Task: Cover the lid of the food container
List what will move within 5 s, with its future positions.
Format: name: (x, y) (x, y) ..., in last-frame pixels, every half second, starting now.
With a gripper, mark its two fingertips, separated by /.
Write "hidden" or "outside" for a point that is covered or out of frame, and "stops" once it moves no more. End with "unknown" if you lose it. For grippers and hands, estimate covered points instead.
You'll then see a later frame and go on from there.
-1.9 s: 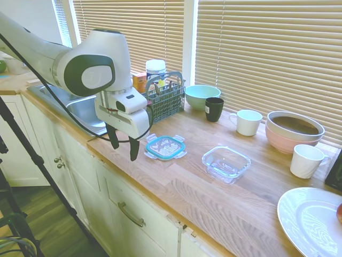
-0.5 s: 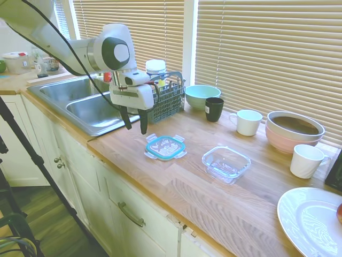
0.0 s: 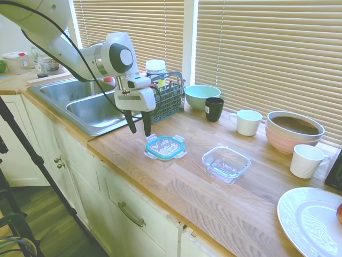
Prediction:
clear lid with teal rim: (166, 147) (166, 147) (166, 147) (166, 147) (167, 148) (169, 150) (171, 150) (169, 147) (166, 142) (166, 136) (170, 133)
gripper: (148, 133)/(136, 131) (155, 136)/(143, 135) (160, 136)/(149, 137) (162, 137)/(151, 138) (163, 138)/(152, 139) (160, 140)/(155, 141) (159, 141)/(158, 141) (158, 138)/(158, 138) (156, 124)/(156, 124) (157, 117)/(157, 117) (164, 111)/(164, 111)

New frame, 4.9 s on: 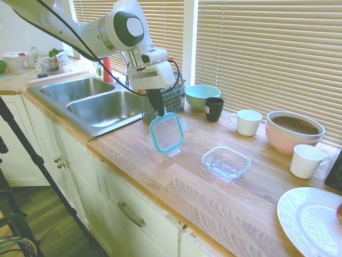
clear lid with teal rim: (167, 133) (178, 135) (189, 138) (199, 140) (208, 137) (212, 136) (216, 138) (220, 141) (222, 147) (222, 154) (226, 160)
gripper: (162, 113)/(162, 113) (168, 110)/(168, 110) (185, 117)/(185, 117) (199, 122)/(199, 122) (210, 119)/(210, 119) (215, 116)/(215, 116) (220, 124)/(220, 124) (229, 131)/(229, 131) (235, 142)/(235, 142) (242, 156)/(242, 156) (246, 168)/(246, 168)

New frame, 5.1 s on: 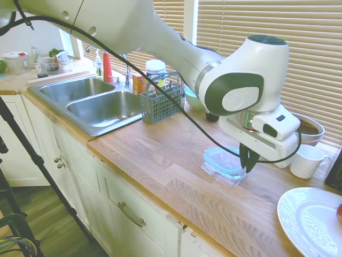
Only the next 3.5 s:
gripper: (247, 168)/(247, 168) (247, 171)/(247, 171) (256, 173)/(256, 173) (254, 167)/(254, 167) (249, 160)/(249, 160) (250, 165)/(250, 165) (248, 167)/(248, 167) (252, 168)/(245, 163)

